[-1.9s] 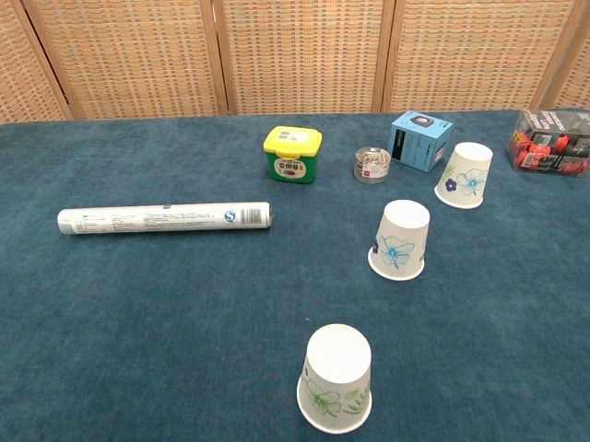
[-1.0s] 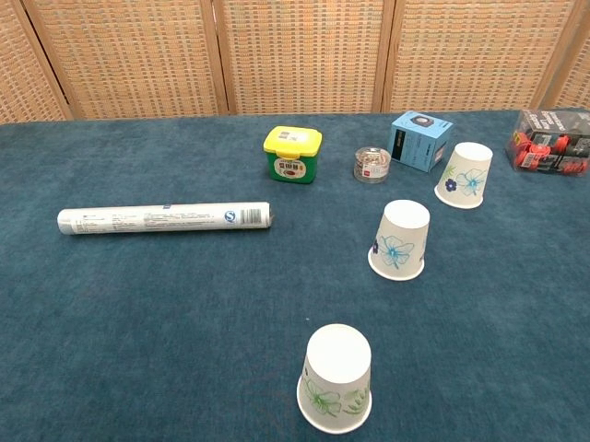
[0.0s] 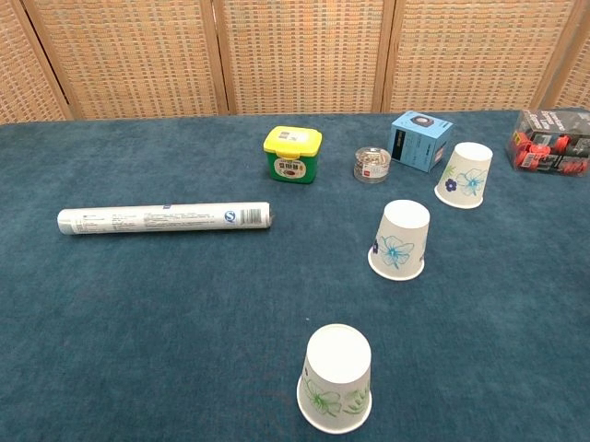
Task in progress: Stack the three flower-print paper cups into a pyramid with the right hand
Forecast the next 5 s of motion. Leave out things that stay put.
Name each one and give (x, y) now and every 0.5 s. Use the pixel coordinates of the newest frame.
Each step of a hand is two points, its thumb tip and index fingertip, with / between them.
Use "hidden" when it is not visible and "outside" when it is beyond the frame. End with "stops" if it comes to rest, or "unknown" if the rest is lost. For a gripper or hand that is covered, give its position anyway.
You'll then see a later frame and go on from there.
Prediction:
paper cup with green flower print: (336, 378) (336, 378) (336, 378) (336, 378) (336, 378) (336, 378) (336, 378) (336, 378) (337, 375) (342, 377) (366, 327)
black and white five-fingered robot hand: outside (587, 192)/(543, 48) (510, 239)/(438, 114) (476, 298)/(398, 176) (439, 351)/(361, 233) (395, 393)/(326, 282) (365, 404)/(305, 299) (345, 408)/(295, 314) (345, 401)/(304, 322) (351, 401)/(324, 336) (374, 349)/(352, 288)

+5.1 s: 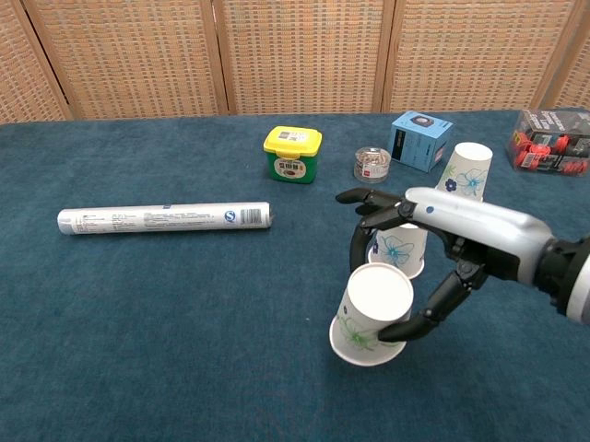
paper cup with green flower print: (372, 314) (447, 226) (495, 200) (498, 205) (483, 221) (476, 230) (469, 237) (463, 242) stops
black and white five-fingered robot hand: (380, 335)/(358, 275) (454, 242)/(435, 187) (501, 212)/(488, 162) (500, 215)/(493, 168) (483, 229)/(477, 185) (476, 236)/(472, 195) (471, 242)/(464, 199) (480, 240)/(465, 188) (512, 227)/(490, 157) (528, 167)/(508, 89) (531, 126)/(515, 60)

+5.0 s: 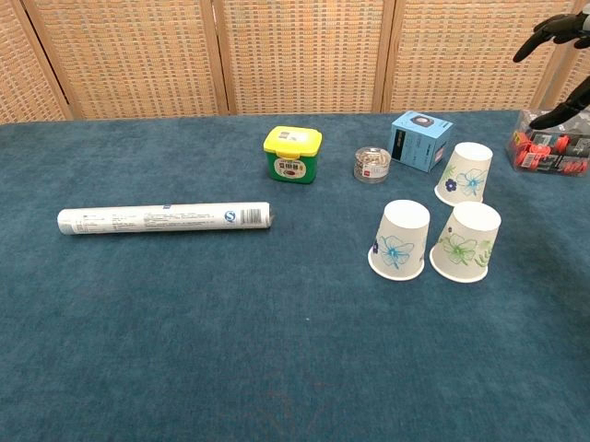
paper cup with blue flower print: (465, 176) (465, 176) (465, 176) (465, 176) (464, 176) (461, 177) (454, 180) (455, 173) (459, 131) (477, 129) (488, 159)
black and white five-fingered robot hand: (531, 126)/(515, 60) (513, 147)/(495, 91) (505, 159)/(488, 106) (495, 172)/(479, 124) (483, 178)/(470, 134) (478, 180)/(471, 145) (465, 185)/(457, 151) (464, 178)/(458, 143) (471, 138)/(463, 95) (491, 137)/(480, 87) (503, 167)/(489, 117)

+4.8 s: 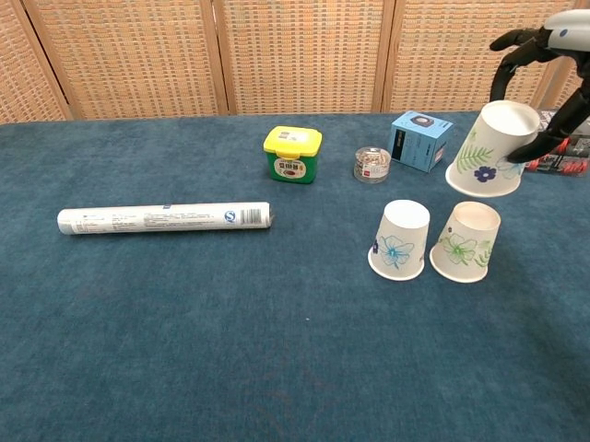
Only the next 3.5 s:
paper cup with blue flower print: (493, 150) (479, 172) (466, 180) (454, 186) (447, 187) stops
black and white five-fingered robot hand: (509, 158)/(495, 107) (495, 180)/(480, 132) (480, 189)/(465, 139) (469, 195)/(453, 146) (466, 193)/(436, 128) (518, 177)/(477, 96) outside outside

